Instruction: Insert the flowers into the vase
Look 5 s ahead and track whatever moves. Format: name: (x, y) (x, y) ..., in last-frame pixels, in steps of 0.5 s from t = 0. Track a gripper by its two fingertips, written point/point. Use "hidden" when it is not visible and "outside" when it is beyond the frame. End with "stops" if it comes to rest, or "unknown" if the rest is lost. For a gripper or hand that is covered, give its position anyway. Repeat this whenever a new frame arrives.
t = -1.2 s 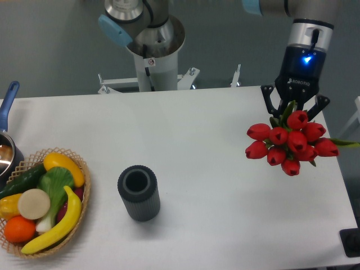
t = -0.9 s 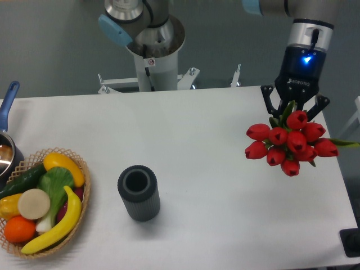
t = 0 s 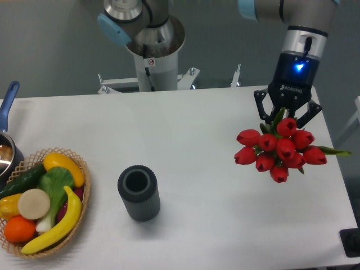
red tulip bouquet: (281, 148) (232, 152) (159, 137) (120, 127) (107, 133) (107, 140) (111, 146) (120, 156) (130, 167) (134, 172) (136, 173)
gripper: (280, 145)/(267, 142) (244, 156)/(229, 150) (179, 156)/(166, 146) (133, 155)/(123, 143) (117, 163)/(109, 150) (116, 167)/(108, 154) (119, 169)/(112, 157) (126, 176)/(118, 165) (136, 183)/(128, 171) (138, 185)/(129, 173) (148, 191)/(128, 161)

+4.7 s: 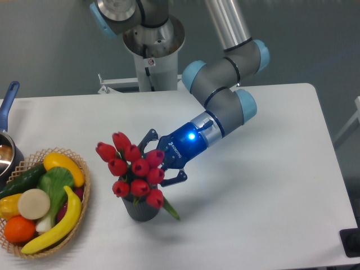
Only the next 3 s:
red tulip bouquet: (134, 173) (137, 174) (130, 171) (124, 168) stops
gripper: (140, 188)/(128, 170) (150, 192)/(128, 160) (155, 189)/(132, 160) (183, 176)/(157, 152) (256, 151)/(222, 137) (306, 118)/(270, 111) unknown

